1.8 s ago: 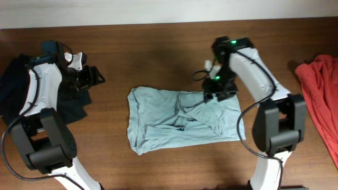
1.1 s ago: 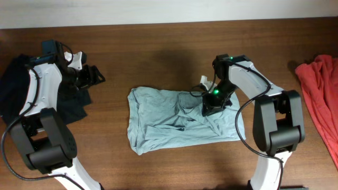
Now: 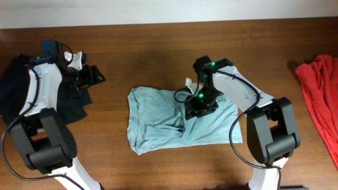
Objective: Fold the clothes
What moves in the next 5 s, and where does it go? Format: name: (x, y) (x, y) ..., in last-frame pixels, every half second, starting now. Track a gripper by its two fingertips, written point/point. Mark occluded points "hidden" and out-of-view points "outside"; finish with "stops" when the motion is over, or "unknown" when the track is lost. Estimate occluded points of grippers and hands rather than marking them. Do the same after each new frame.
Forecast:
light blue shirt: (183, 119) (183, 119) (183, 119) (183, 119) (176, 117) (160, 114) (173, 115) (181, 118) (182, 121) (183, 124) (183, 125)
robot's left gripper: (89, 85)/(104, 79) (90, 87)/(105, 80) (114, 108)/(131, 102) (130, 115)/(145, 113) (146, 129)/(147, 129) (121, 112)/(121, 112) (159, 103)/(159, 103) (192, 125)/(192, 125) (183, 125)/(198, 133) (121, 90)/(141, 90) (90, 86)/(109, 78)
robot's right gripper: (186, 119)/(197, 117) (173, 121)/(173, 121) (200, 93)/(215, 93) (230, 91)/(245, 95) (231, 91)/(244, 96) (231, 91)/(244, 96) (231, 91)/(244, 96) (231, 91)/(244, 96) (231, 92)/(244, 97) (195, 105)/(208, 102) (178, 120)/(189, 110)

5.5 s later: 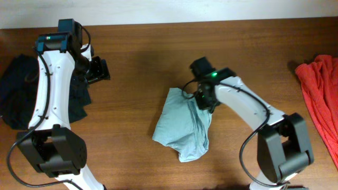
light blue shirt: (184, 125) (185, 123) (187, 123) (190, 122) (190, 122) (192, 121) (193, 121) (192, 123) (197, 125) (202, 127) (155, 111)
robot's left gripper: (92, 85)/(111, 78) (92, 85)/(111, 78) (92, 85)/(111, 79) (91, 85)/(112, 79) (91, 83)/(113, 77) (90, 81)/(113, 75) (97, 81)/(119, 76) (155, 101)/(172, 109) (173, 118)/(188, 127) (185, 113)/(200, 114) (196, 121)/(197, 121)
robot's right gripper: (207, 103)/(210, 103) (202, 105)/(215, 104) (211, 104)/(211, 104) (206, 113)/(218, 112) (193, 152)/(204, 143) (207, 148)/(211, 145) (206, 148)/(224, 139) (208, 115)/(230, 117) stops

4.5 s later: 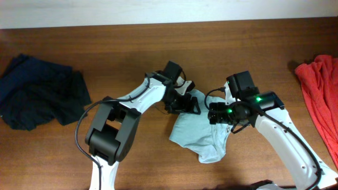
light blue shirt: (202, 127) (155, 111) (107, 94) (64, 83) (34, 96) (32, 96) (35, 96) (36, 93) (35, 97) stops
robot's left gripper: (185, 113)/(200, 114) (196, 121)/(197, 121) (123, 64)/(124, 64) (36, 74)/(38, 73) outside/(11, 81) outside (24, 116)/(38, 99) (55, 121)/(63, 108) (41, 86)/(61, 77) (101, 87)/(130, 100) (92, 92)/(123, 103)
robot's right gripper: (209, 117)/(230, 118) (209, 117)/(230, 118) (209, 118)/(231, 120) (209, 119)/(231, 120) (209, 119)/(232, 120) (208, 118)/(232, 120) (208, 117)/(231, 119) (208, 117)/(232, 119) (207, 111)/(231, 113) (232, 77)/(259, 78) (236, 83)/(265, 82)

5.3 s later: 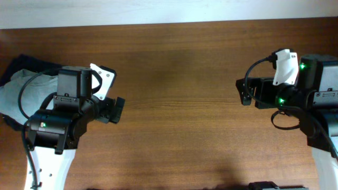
robot's left gripper: (92, 92)/(123, 103) (92, 92)/(123, 103) (92, 92)/(122, 103) (92, 92)/(122, 103) (91, 95)/(121, 106) (67, 122)/(101, 125) (68, 127)/(101, 128) (86, 128)/(116, 131) stops
robot's right gripper: (237, 83)/(266, 82) (241, 96)/(273, 89) (230, 126)/(257, 121) stops

